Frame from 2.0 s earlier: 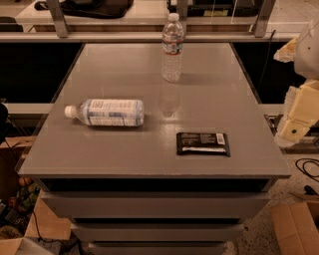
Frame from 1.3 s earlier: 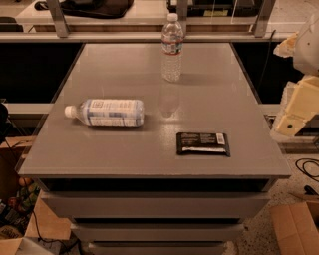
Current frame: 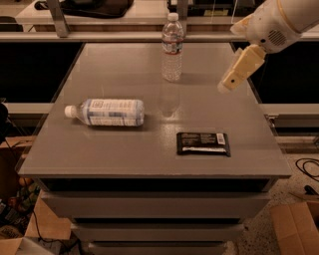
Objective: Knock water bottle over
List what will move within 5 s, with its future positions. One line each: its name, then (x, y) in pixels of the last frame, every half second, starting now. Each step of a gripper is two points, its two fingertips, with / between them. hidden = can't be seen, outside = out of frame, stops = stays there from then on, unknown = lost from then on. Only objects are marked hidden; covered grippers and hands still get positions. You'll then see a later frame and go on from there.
clear water bottle with red-trimmed label: (172, 50) (172, 50) (172, 50) (172, 50) (172, 50) (172, 50) (172, 50) (171, 49) (167, 48) stops
robot gripper with yellow fingers: (222, 89)/(232, 30) (205, 81)/(216, 31) (206, 81)/(216, 31) (196, 83)/(209, 36) (186, 84)/(201, 42) (177, 84)/(194, 44) (170, 79)/(188, 42) (163, 66)/(178, 39) (159, 55)/(170, 38) (159, 54)/(168, 36) (160, 54)/(166, 34)

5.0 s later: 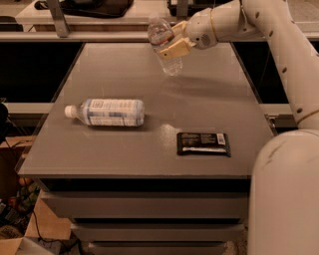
clear water bottle with red-trimmed label: (165, 47) (162, 52) (163, 58) (164, 61) (162, 61) (161, 65) (159, 70) (162, 75) (163, 76) stops
robot gripper with yellow fingers: (160, 54)/(166, 34) (161, 63)/(161, 39) (163, 68)/(161, 45) (165, 70)/(161, 48) (163, 71)/(160, 49) (161, 76)/(158, 54) (159, 80)/(156, 58) (161, 87)/(158, 64) (163, 88)/(159, 65) (164, 88)/(160, 64) (165, 91)/(160, 62)

